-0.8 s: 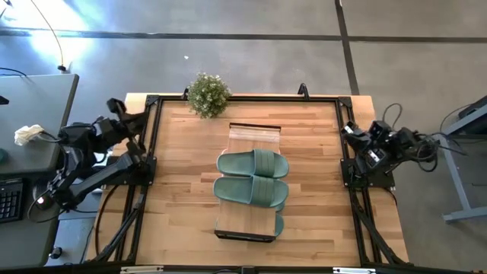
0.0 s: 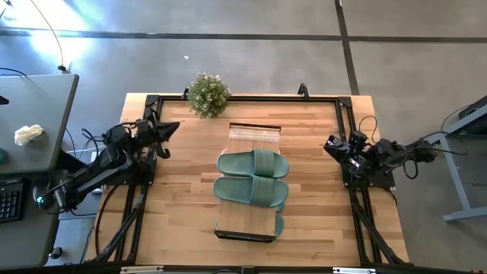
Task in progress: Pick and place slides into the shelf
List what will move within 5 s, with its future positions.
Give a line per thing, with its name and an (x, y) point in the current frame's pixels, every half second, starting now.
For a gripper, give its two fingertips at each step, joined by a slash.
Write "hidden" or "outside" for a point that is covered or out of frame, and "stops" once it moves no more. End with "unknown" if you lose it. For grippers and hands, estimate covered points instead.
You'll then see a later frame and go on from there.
robot's right gripper: (324, 147)/(324, 147) (314, 153)/(314, 153) (307, 151)/(307, 151) stops

